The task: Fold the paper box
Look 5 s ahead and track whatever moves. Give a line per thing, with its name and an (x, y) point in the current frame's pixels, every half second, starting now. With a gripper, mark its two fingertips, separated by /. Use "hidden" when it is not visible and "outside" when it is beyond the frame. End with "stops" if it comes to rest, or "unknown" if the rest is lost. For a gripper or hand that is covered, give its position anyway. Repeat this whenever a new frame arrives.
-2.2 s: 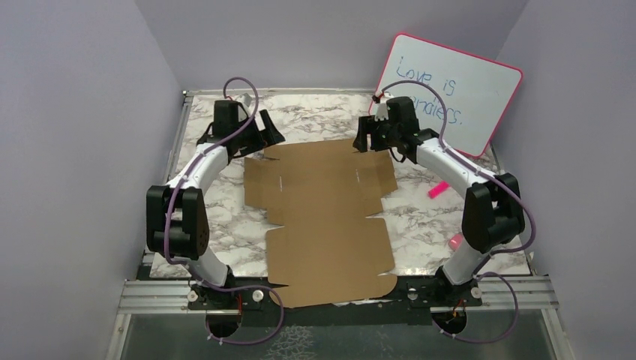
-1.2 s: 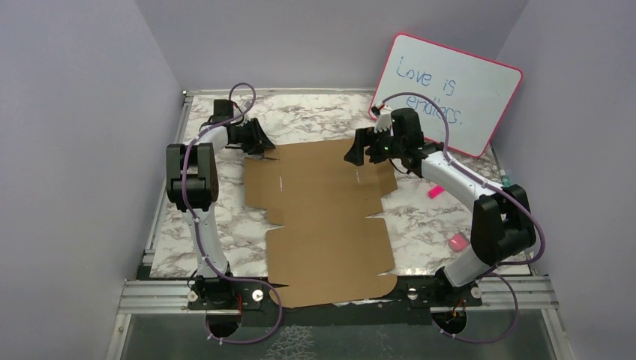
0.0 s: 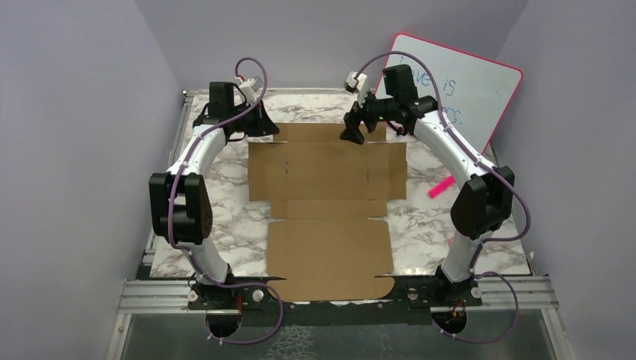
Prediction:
brown cardboard box: (328, 210) (332, 209) (334, 208) (332, 205) (335, 200) (338, 195) (335, 190) (335, 193) (335, 193) (336, 195) (337, 198)
robot's left gripper: (278, 129)/(278, 129) (284, 128)/(284, 128) (289, 130)/(289, 130) (286, 127)/(293, 130) (254, 128)/(271, 129) (238, 131)/(257, 128) (245, 140)/(263, 137) (241, 133)/(258, 129) (256, 145)/(267, 141) (265, 150)/(274, 146) (274, 158)/(284, 156)
robot's right gripper: (341, 137)/(351, 115) (340, 136)/(345, 116) (342, 135)/(342, 133) (345, 133)/(345, 133) (342, 134)/(342, 133) (339, 117)/(339, 117) (343, 139)/(343, 138) (343, 145)/(343, 144) (343, 144)/(343, 144) stops

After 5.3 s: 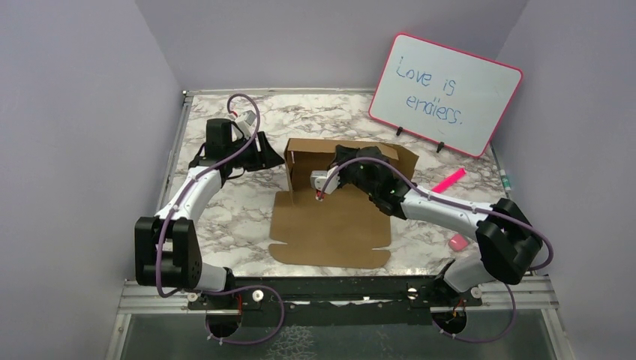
robot's left gripper: (272, 162)/(283, 160) (271, 172)/(284, 171) (272, 173)/(287, 174) (276, 169)/(291, 172) (278, 168)/(291, 172) (278, 164)/(290, 166) (271, 168)/(284, 169) (278, 166)/(289, 167) (284, 165)/(292, 165) (285, 162)/(292, 161) (284, 159)/(289, 158)

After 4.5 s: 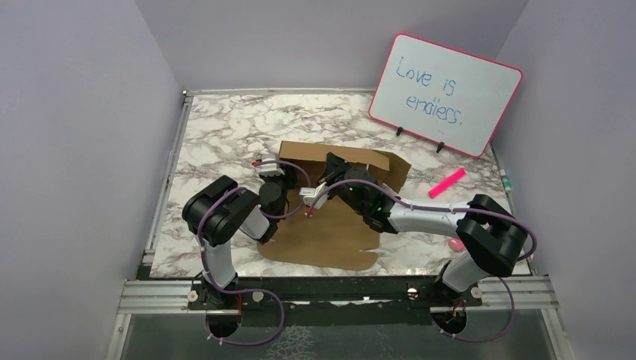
robot's left gripper: (284, 162)/(292, 161) (284, 159)/(289, 158) (278, 159)/(284, 157) (277, 161)/(282, 158) (276, 162)/(291, 156) (268, 172)/(291, 168) (256, 195)/(281, 191) (253, 178)/(281, 173) (243, 156)/(270, 151) (259, 159)/(282, 158) (265, 160)/(286, 159)
robot's right gripper: (327, 155)/(327, 155) (327, 155)/(327, 155) (326, 155)/(326, 155) (325, 156)/(325, 156) (325, 158)/(325, 157) (323, 159)/(323, 158) (323, 161)/(323, 158) (326, 175)/(328, 152) (335, 162)/(362, 138) (356, 152)/(383, 151) (355, 163)/(375, 166)

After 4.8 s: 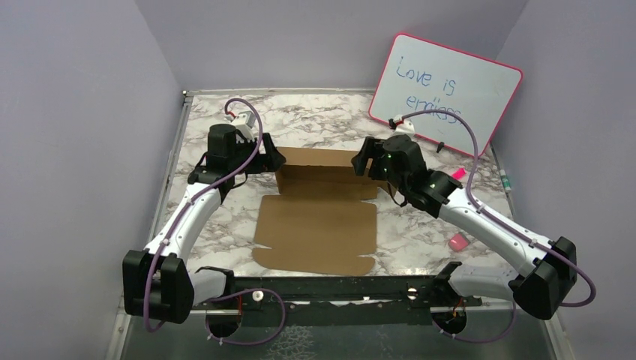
robot's left gripper: (263, 159)/(285, 159) (269, 160)/(289, 160) (268, 160)/(287, 160) (266, 161)/(285, 160) (267, 161)/(286, 160) (268, 161)/(287, 161) (268, 162)/(286, 161) (258, 148)/(279, 148) (291, 160)/(315, 167) (321, 186)/(344, 197) (337, 187)/(360, 199)
robot's right gripper: (355, 158)/(377, 161) (351, 162)/(367, 165) (348, 155)/(359, 157) (364, 173)/(380, 175) (362, 184)/(377, 189) (355, 177)/(361, 177) (343, 180)/(350, 178) (357, 180)/(369, 177) (383, 169)/(398, 168) (381, 161)/(393, 159) (383, 161)/(383, 161)

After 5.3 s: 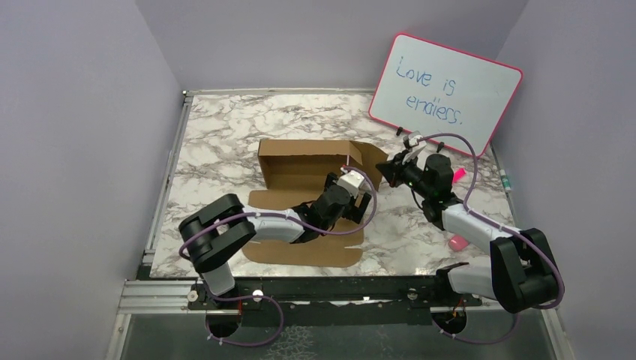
brown cardboard box: (309, 202) (307, 202) (305, 196) (303, 190) (301, 189) (300, 188) (297, 188) (292, 188) stops
robot's left gripper: (342, 189)/(365, 202) (339, 184)/(360, 194) (328, 183)/(342, 187) (328, 184)/(338, 186) (328, 184)/(337, 186) (329, 184)/(338, 187) (330, 185)/(340, 188) (332, 186)/(342, 189) (329, 182)/(341, 185) (317, 188)/(331, 191) (304, 197)/(315, 198)
robot's right gripper: (378, 164)/(378, 163) (377, 166)/(377, 166) (375, 168)/(376, 168) (375, 170)/(377, 169) (381, 151)/(388, 147) (373, 168)/(382, 164) (355, 179)/(362, 174) (346, 178)/(352, 173) (345, 179)/(351, 173) (343, 180)/(349, 175) (336, 179)/(343, 170)

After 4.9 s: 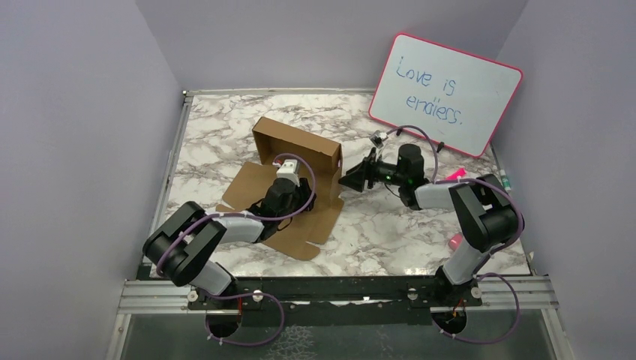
brown cardboard box: (287, 188) (290, 190) (298, 200) (309, 210) (322, 218) (327, 221) (328, 221) (327, 222) (329, 221) (332, 220) (334, 221)
robot's left gripper: (304, 193)/(315, 194) (308, 197)/(317, 198) (317, 203)/(325, 204) (322, 211)/(330, 212) (327, 202)/(339, 207) (305, 152)/(327, 160) (299, 144)/(321, 148) (313, 155)/(330, 157) (319, 160)/(333, 161) stops
robot's right gripper: (339, 180)/(345, 173) (328, 176)/(339, 166) (324, 169)/(338, 159) (328, 164)/(334, 161) (332, 164)/(335, 161) (333, 166)/(336, 163) (331, 168)/(335, 165) (329, 168)/(333, 165) (332, 164)/(337, 161) (335, 160)/(340, 158) (329, 162)/(338, 159)

